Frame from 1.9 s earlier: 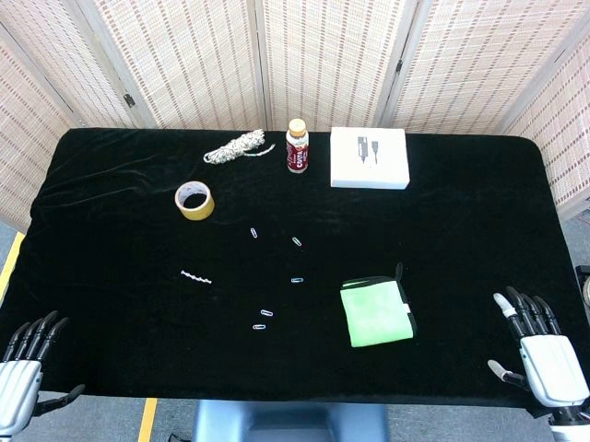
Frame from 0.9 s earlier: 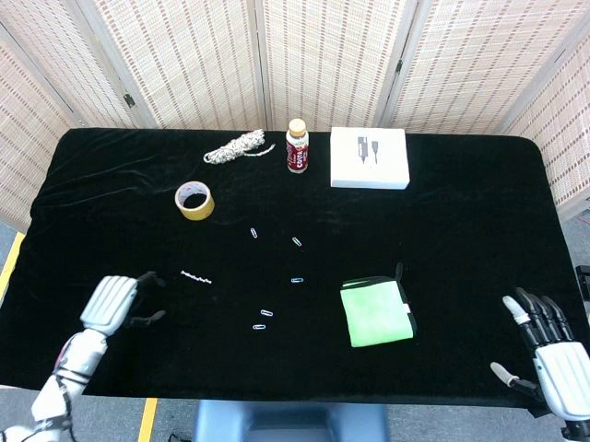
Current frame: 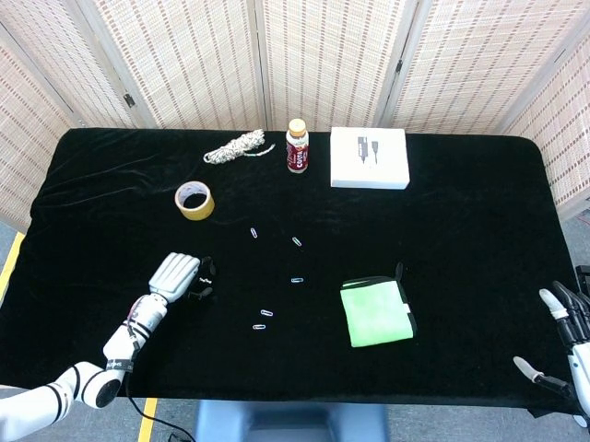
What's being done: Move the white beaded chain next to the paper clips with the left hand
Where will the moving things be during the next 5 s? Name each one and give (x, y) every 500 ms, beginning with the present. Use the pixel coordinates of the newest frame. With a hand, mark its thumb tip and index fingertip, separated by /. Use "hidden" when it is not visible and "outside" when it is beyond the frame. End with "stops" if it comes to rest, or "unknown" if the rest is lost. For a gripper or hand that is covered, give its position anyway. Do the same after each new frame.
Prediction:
white beaded chain: (196, 277) (196, 277) (196, 277) (195, 278) (194, 278) (187, 272) (195, 260) (213, 242) (238, 232) (258, 237) (264, 237)
left hand: (212, 289)/(214, 274) (209, 287)/(211, 275) (207, 284)/(208, 275) (205, 283)/(206, 275) (203, 282)/(203, 274) (198, 275)/(197, 268) (207, 263)/(205, 255) (224, 244)/(222, 236) (249, 234)/(247, 226) (270, 239)/(268, 231) (275, 240)/(274, 231)
right hand: (514, 358)/(541, 290) (516, 358)/(543, 291) (516, 357)/(543, 289) (517, 355)/(544, 287) (517, 355)/(545, 287) (515, 355)/(542, 287) (515, 356)/(541, 288) (516, 357)/(542, 288) (527, 359)/(559, 292) (543, 364)/(583, 299) (552, 368)/(588, 303)

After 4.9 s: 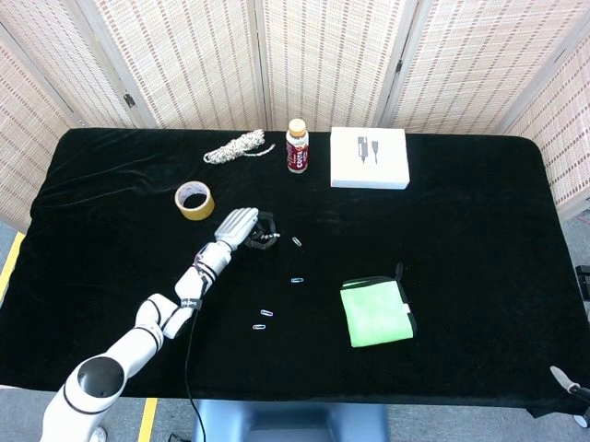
white beaded chain: (264, 237) (266, 238) (267, 238) (261, 234) (257, 232) (265, 252) (264, 276) (256, 294) (257, 305) (270, 315) (261, 302)
left hand: (275, 239)/(274, 231) (277, 240)/(276, 232) (278, 240)/(277, 232) (272, 237)/(270, 229) (269, 235)/(267, 226) (276, 256)/(275, 248) (275, 282)/(274, 274) (267, 301)/(266, 293) (268, 312)/(266, 303) (281, 323)/(279, 314) (272, 311)/(270, 301)
right hand: (551, 367)/(588, 303) (553, 369)/(588, 305) (556, 371)/(588, 308) (561, 375)/(588, 311) (556, 374)/(588, 310) (544, 377)/(582, 311) (536, 387)/(576, 321) (540, 404)/(578, 339) (560, 425)/(588, 359) outside outside

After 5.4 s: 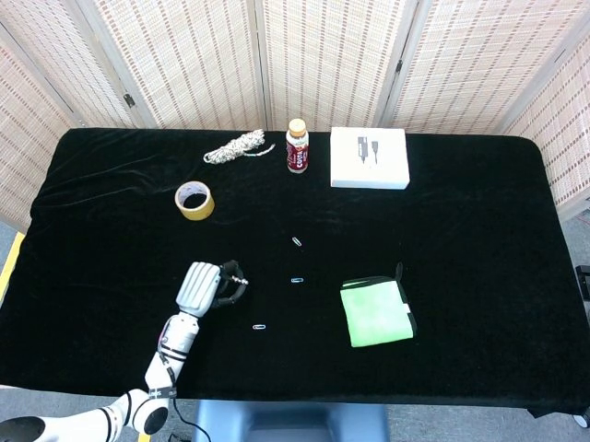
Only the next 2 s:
white beaded chain: (231, 278) (254, 295) stops
left hand: (243, 285)/(242, 277) (238, 296)/(236, 248) (217, 294)/(211, 231) (111, 355)/(98, 289) (83, 380)/(68, 313)
right hand: outside outside outside (517, 400)/(544, 335) (500, 387)/(517, 320)

